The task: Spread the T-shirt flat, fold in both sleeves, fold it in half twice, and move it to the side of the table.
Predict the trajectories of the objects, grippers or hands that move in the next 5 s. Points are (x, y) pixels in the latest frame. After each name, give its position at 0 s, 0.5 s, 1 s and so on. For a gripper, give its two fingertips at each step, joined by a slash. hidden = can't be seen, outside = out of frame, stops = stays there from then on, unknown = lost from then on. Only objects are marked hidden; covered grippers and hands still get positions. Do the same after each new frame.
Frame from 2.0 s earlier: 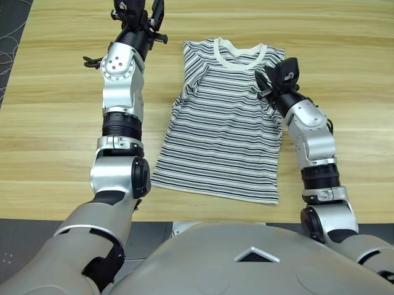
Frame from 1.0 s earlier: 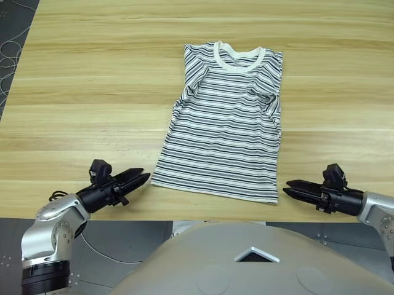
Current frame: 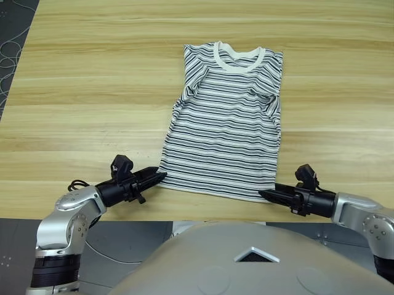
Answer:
black and white striped T-shirt: (223, 127) (224, 133) (226, 138) (226, 127) (226, 109) (226, 102) stops
left gripper: (159, 167)/(167, 173) (163, 178)/(170, 184) (167, 190)/(172, 194) (157, 155)/(162, 158) (158, 94)/(162, 95) (168, 71)/(172, 72) (168, 74)/(171, 75) (139, 44)/(143, 43) (201, 96)/(206, 102) (227, 96)/(233, 105) (228, 100)/(233, 109)
right gripper: (259, 192)/(268, 184) (261, 201)/(268, 195) (263, 209)/(269, 205) (275, 163)/(279, 161) (283, 96)/(286, 94) (276, 74)/(278, 73) (274, 74)/(277, 73) (288, 52)/(305, 59) (242, 78)/(265, 68) (227, 88)/(247, 72) (227, 81)/(238, 70)

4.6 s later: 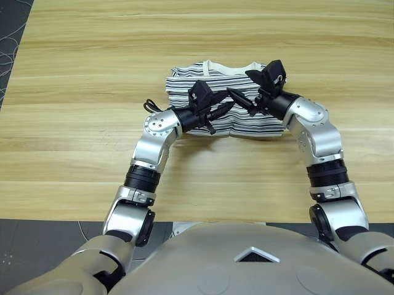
black and white striped T-shirt: (226, 100) (226, 101) (225, 106) (224, 128) (225, 132) (225, 131) (226, 131) (227, 128) (234, 124) (235, 114) (243, 111)
left gripper: (230, 92)/(235, 102) (228, 102)/(233, 111) (228, 121)/(233, 130) (227, 145)/(229, 155) (228, 149)/(231, 159) (228, 149)/(231, 159) (229, 149)/(231, 159) (229, 149)/(231, 159) (218, 89)/(227, 97) (207, 55)/(216, 61) (212, 67)/(220, 74)
right gripper: (227, 88)/(245, 72) (227, 79)/(236, 69) (219, 85)/(224, 75) (215, 123)/(217, 112) (198, 118)/(201, 109) (202, 120)/(205, 112) (211, 104)/(216, 95) (226, 76)/(236, 69) (275, 41)/(287, 36) (259, 127)/(266, 121) (277, 129)/(282, 124)

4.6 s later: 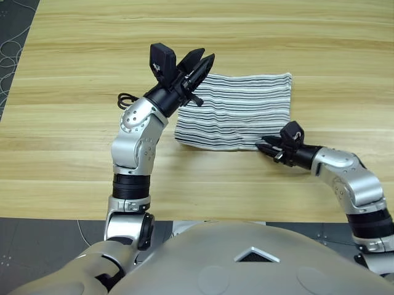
black and white striped T-shirt: (235, 112) (245, 111) (254, 110) (256, 110) (256, 111) (254, 108) (252, 103) (248, 101) (236, 98) (224, 106) (220, 106)
left gripper: (204, 49)/(214, 54) (213, 72)/(222, 79) (222, 95)/(229, 103) (224, 101)/(230, 109) (223, 101)/(229, 109) (221, 103)/(228, 111) (219, 102)/(226, 111) (215, 133)/(222, 141) (215, 132)/(222, 140) (215, 132)/(222, 140) (176, 107)/(184, 114)
right gripper: (255, 144)/(262, 138) (282, 126)/(287, 120) (309, 107)/(311, 103) (308, 112)/(310, 108) (300, 123)/(302, 118) (296, 115)/(299, 110) (296, 109)/(299, 104) (291, 101)/(294, 98) (264, 86)/(267, 84) (222, 140)/(225, 137) (221, 137)/(225, 135)

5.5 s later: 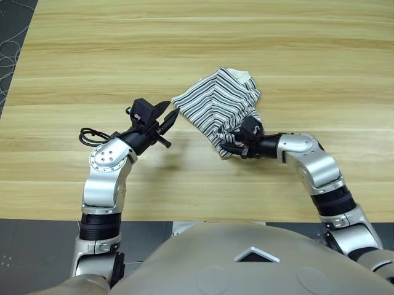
black and white striped T-shirt: (220, 108) (221, 109) (222, 109) (222, 109) (222, 109) (219, 108) (217, 108) (213, 111) (207, 115) stops
left gripper: (171, 101)/(179, 109) (190, 96)/(199, 105) (209, 91)/(218, 102) (220, 89)/(229, 100) (218, 91)/(226, 101) (218, 90)/(227, 101) (218, 90)/(227, 101) (220, 89)/(229, 100) (226, 86)/(235, 97) (231, 85)/(239, 96) (224, 80)/(232, 91)
right gripper: (220, 146)/(231, 133) (237, 122)/(248, 112) (254, 99)/(265, 91) (262, 90)/(272, 82) (256, 102)/(264, 92) (246, 98)/(253, 88) (241, 90)/(249, 81) (228, 91)/(236, 80) (208, 96)/(215, 84) (203, 78)/(212, 67) (215, 83)/(223, 73)

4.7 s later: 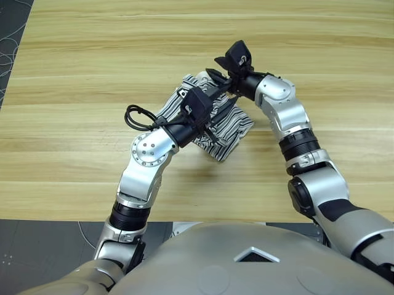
black and white striped T-shirt: (206, 116) (206, 116) (206, 116) (206, 116) (206, 116) (206, 116) (211, 115) (219, 113) (227, 110) (231, 111) (231, 115)
left gripper: (231, 84)/(239, 96) (220, 78)/(228, 89) (209, 72)/(217, 82) (217, 64)/(224, 73) (214, 68)/(221, 77) (212, 74)/(216, 79) (208, 85)/(211, 88) (204, 97)/(206, 100) (200, 108)/(202, 111) stops
right gripper: (206, 69)/(214, 59) (219, 91)/(227, 80) (233, 112)/(240, 102) (234, 112)/(240, 101) (233, 112)/(239, 100) (234, 111)/(240, 100) (238, 107)/(245, 96) (246, 101)/(253, 90) (254, 95)/(262, 85) (255, 99)/(262, 89) (250, 113)/(253, 102)

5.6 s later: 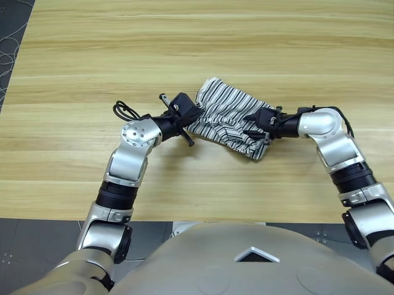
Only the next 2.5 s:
black and white striped T-shirt: (230, 119) (234, 117) (249, 100) (292, 68) (349, 74) (362, 78)
left gripper: (201, 108)/(204, 111) (190, 97)/(196, 103) (168, 73)/(177, 80) (129, 45)/(140, 50) (120, 45)/(131, 49) (131, 56)/(144, 58)
right gripper: (243, 132)/(243, 118) (250, 130)/(250, 116) (264, 113)/(267, 100) (306, 83)/(316, 74) (362, 85)/(373, 78) (311, 54)/(325, 50)

